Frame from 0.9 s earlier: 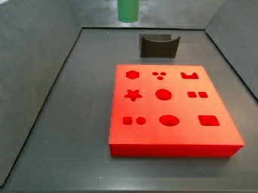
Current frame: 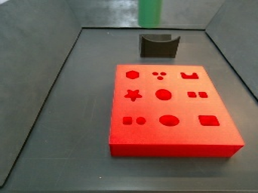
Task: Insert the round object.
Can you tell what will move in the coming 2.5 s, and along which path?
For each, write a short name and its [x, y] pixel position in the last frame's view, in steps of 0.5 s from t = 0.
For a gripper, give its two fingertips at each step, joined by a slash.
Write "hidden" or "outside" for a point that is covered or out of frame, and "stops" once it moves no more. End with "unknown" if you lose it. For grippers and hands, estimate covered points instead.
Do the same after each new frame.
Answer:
green cylinder: [151, 5] [163, 22] [176, 38] [175, 56] [172, 66] [170, 71]
robot gripper: outside outside [168, 39]/[192, 36] [166, 54]/[188, 52] [164, 64]/[185, 63] [162, 69]/[182, 68]

